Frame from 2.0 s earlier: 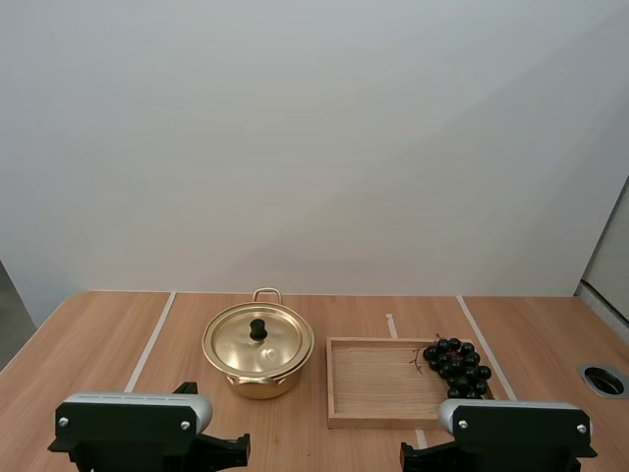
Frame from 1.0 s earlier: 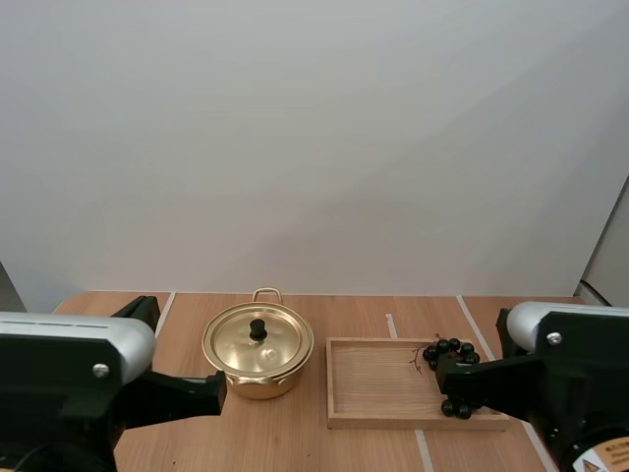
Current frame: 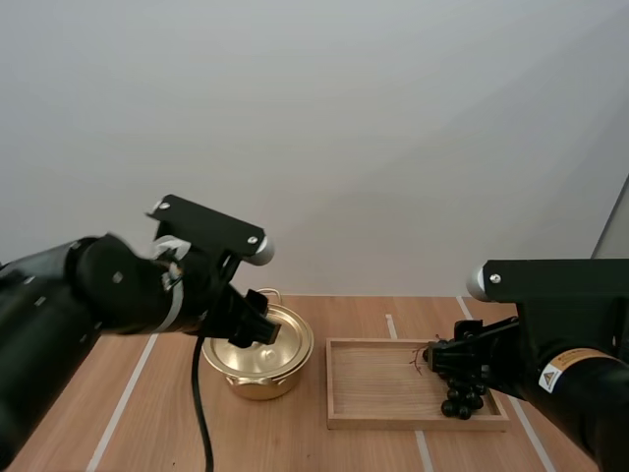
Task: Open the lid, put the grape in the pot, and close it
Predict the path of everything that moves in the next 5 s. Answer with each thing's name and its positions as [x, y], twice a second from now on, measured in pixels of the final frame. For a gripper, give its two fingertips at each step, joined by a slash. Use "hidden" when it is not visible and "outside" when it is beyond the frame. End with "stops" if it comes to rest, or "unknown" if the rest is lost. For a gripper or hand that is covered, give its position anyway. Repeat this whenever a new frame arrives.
gold pot lid with black knob: [258, 340] [258, 340] [258, 340] [256, 332] [247, 225] [229, 165] [229, 180] [230, 185] [219, 113] [180, 0] [123, 0]
bunch of dark grapes: [458, 375] [458, 375] [458, 375] [458, 375] [458, 375] [458, 375] [458, 375] [451, 373] [454, 333] [357, 299] [283, 300]
robot's left gripper: [213, 295]/[263, 318] [249, 305]/[283, 324] [246, 319]/[278, 339] [257, 327]/[269, 334] [245, 208]/[260, 220] [222, 145]/[243, 162] [223, 158]/[244, 175] [223, 163]/[244, 179] [215, 116]/[238, 134] outside outside
robot's right gripper: [463, 334]/[536, 335] [450, 351]/[517, 351] [450, 351]/[517, 351] [450, 351]/[517, 351] [450, 356]/[513, 341] [449, 367]/[503, 357] [438, 368]/[484, 360] [437, 379]/[470, 371] [446, 350]/[475, 343] [349, 289]/[374, 270] [272, 299]/[293, 280]

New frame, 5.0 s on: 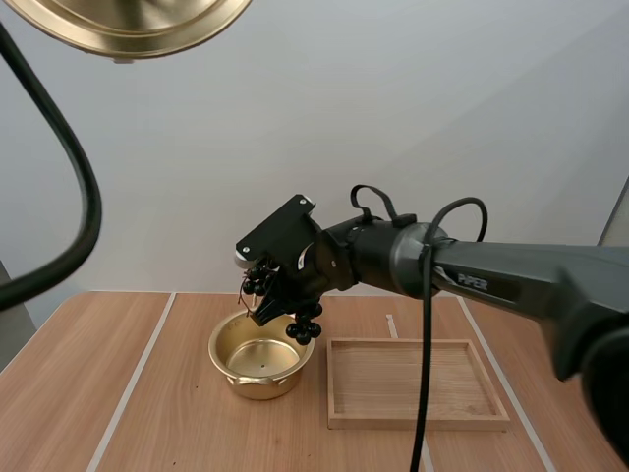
gold pot lid with black knob: [123, 0] [118, 0] [119, 0] [135, 16] [194, 136] [246, 290] [253, 316] [259, 338] stops
bunch of dark grapes: [283, 300] [272, 326] [269, 348] [260, 354] [260, 354] [260, 354] hidden hidden hidden hidden hidden
robot's left gripper: outside outside outside outside [200, 136]/[221, 153] [257, 295]/[269, 307] [261, 325]/[272, 335] [262, 324]/[273, 334] [251, 277]/[282, 310] [230, 248]/[232, 250] [193, 275]/[194, 275]
robot's right gripper: [272, 299]/[293, 280] [263, 328]/[284, 311] [246, 306]/[284, 284] [301, 294]/[301, 293] [388, 296]/[389, 296] [441, 325]/[441, 324] [442, 327]/[442, 327] [442, 327]/[442, 327] [441, 323]/[441, 323] [469, 295]/[469, 294] [524, 287]/[524, 287]

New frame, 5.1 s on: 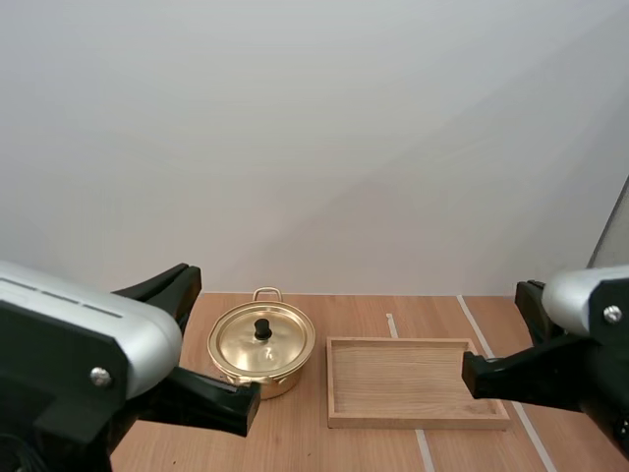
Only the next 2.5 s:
robot's left gripper: [188, 279]/[190, 280] [174, 312]/[175, 313] [183, 342]/[184, 342] [189, 384]/[190, 384] [192, 396]/[193, 396] [192, 396]/[193, 396]
robot's right gripper: [528, 294]/[529, 294] [503, 340]/[503, 340] [444, 357]/[444, 357] [452, 390]/[452, 390] [454, 417]/[455, 417] [455, 417]/[455, 417]

